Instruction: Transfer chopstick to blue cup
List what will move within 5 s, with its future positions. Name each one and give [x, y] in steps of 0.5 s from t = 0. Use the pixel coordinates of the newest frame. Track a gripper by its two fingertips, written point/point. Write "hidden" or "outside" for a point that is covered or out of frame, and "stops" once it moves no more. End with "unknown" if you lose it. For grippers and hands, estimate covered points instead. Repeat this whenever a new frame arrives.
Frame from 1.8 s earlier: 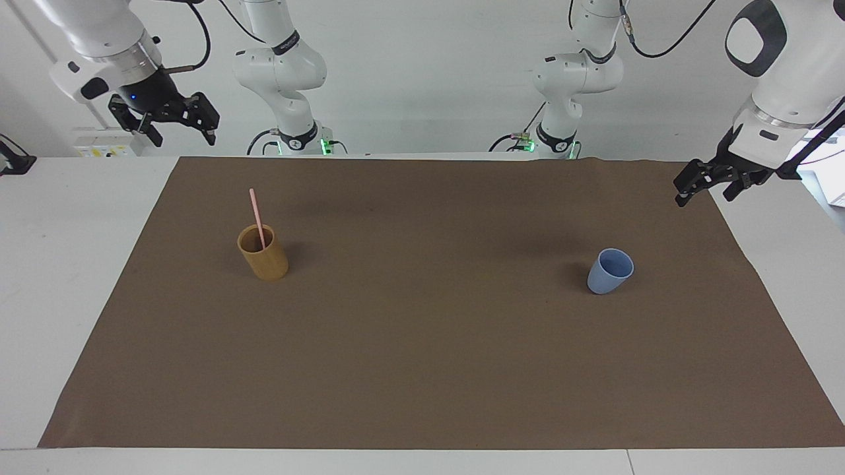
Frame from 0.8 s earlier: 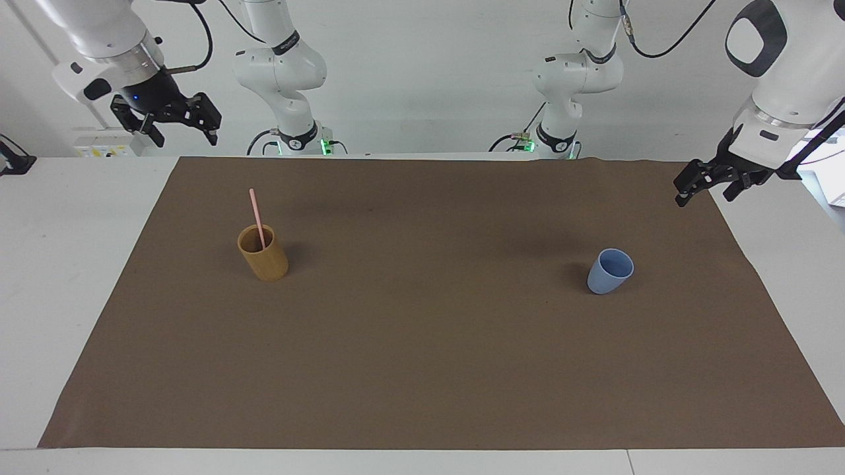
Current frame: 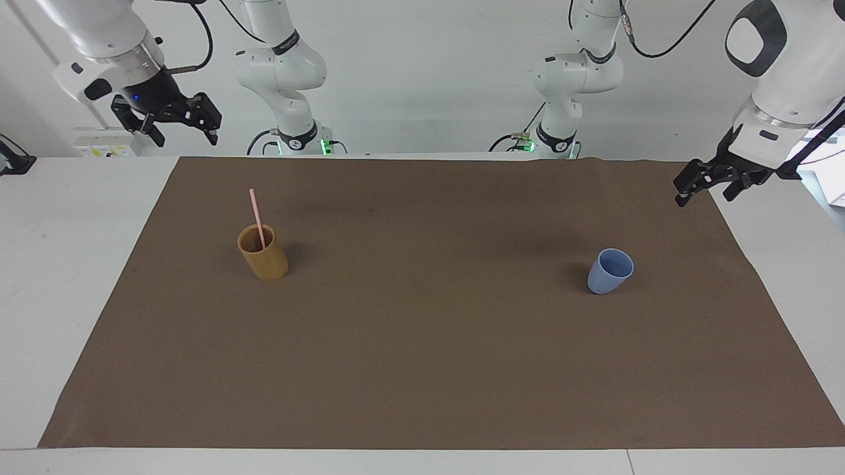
blue cup: [610, 270] [610, 270] [610, 270] [610, 270] [606, 272] [541, 268] [460, 258] stops
robot's left gripper: [684, 202]/[729, 196] [684, 202]/[729, 196] [673, 226]/[716, 220] [616, 259]/[652, 253] [612, 267]/[629, 263] [567, 272]/[568, 271] [464, 251]/[466, 250] [464, 256]/[480, 251] [487, 235]/[522, 221] [617, 211]/[660, 204] [675, 195]/[721, 191]
robot's right gripper: [164, 143]/[213, 142] [164, 143]/[213, 142] [164, 143]/[213, 142] [165, 143]/[214, 142] [165, 143]/[214, 142] [165, 143]/[214, 142] [165, 143]/[214, 142] [166, 146]/[216, 144] [232, 191]/[275, 187] [245, 215]/[280, 208] [246, 218]/[273, 214]

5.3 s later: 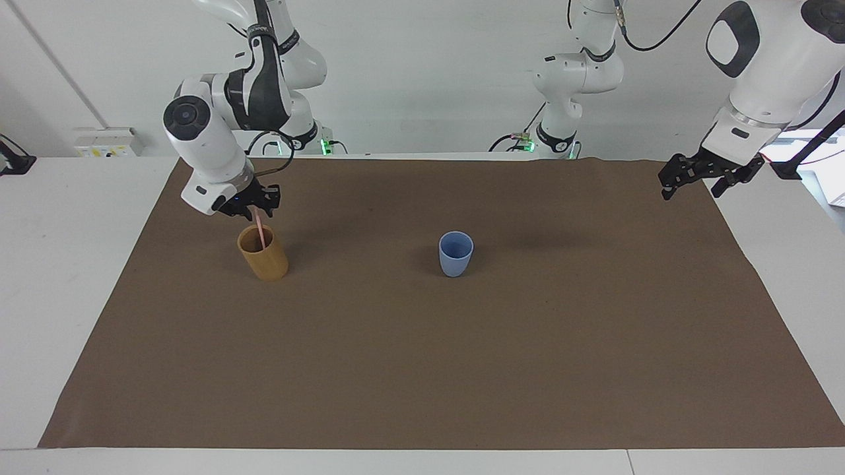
pink chopstick: [260, 232] [260, 230] [235, 186] [336, 159] [442, 201] [450, 215] [447, 209] [458, 233] [465, 235] stops
robot's right gripper: [251, 218]/[270, 215] [253, 212]/[257, 212] [226, 161]/[230, 161] [322, 130]/[326, 129] [438, 179]/[442, 177] [437, 188]/[441, 187] [436, 183]/[439, 182] [430, 189]/[451, 182] [338, 201]/[385, 196] [188, 173]/[237, 176] [174, 150]/[224, 154]

